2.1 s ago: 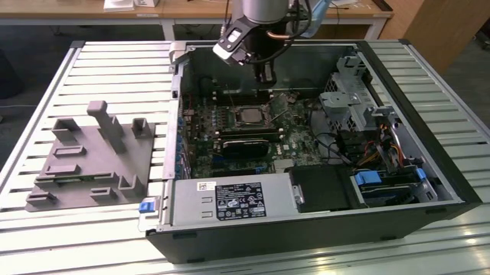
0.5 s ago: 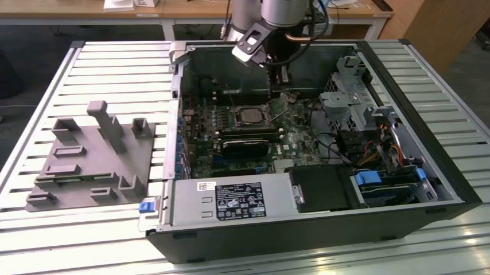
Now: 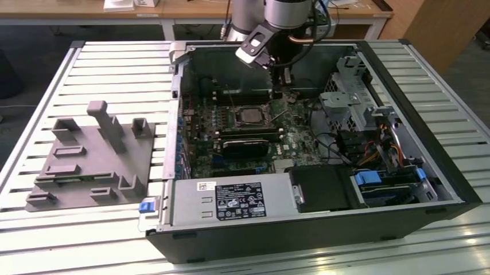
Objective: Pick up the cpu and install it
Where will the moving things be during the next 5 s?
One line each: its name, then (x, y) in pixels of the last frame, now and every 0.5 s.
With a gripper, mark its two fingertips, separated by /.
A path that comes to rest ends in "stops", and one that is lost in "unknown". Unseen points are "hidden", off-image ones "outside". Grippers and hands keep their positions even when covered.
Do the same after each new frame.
gripper: (277, 101)/(277, 101) (280, 101)/(280, 101) (283, 101)/(283, 100) (284, 100)/(284, 100) (286, 99)/(286, 99) (287, 99)/(287, 99) stops

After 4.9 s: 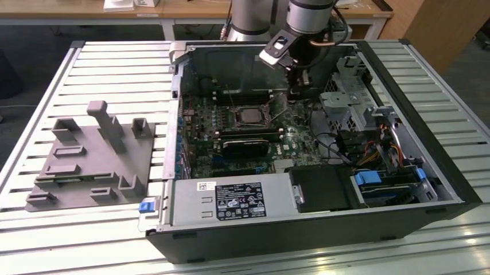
metal CPU socket retention frame: (278, 107) (276, 106) (274, 105) (272, 105) (270, 104) (266, 106) (261, 109) (257, 111) (252, 114) stops
gripper: (291, 102)/(291, 102) (288, 102)/(288, 102) (285, 102)/(285, 102) (282, 103)/(282, 103) (280, 105)/(280, 104) (276, 105)/(276, 105) (273, 106)/(273, 105) (270, 106)/(270, 106) (267, 107)/(267, 107) (263, 108)/(263, 108) (261, 111)/(261, 111)

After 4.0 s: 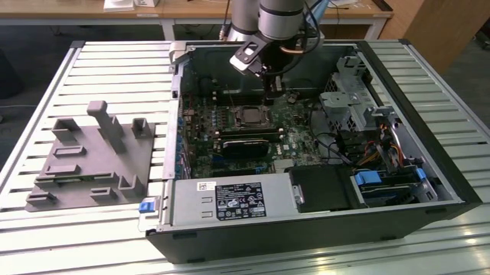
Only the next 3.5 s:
gripper: (267, 107)/(267, 107) (263, 108)/(263, 108) (261, 111)/(261, 111) (256, 113)/(255, 112) (252, 114)/(252, 114) (249, 115)/(249, 115) stops

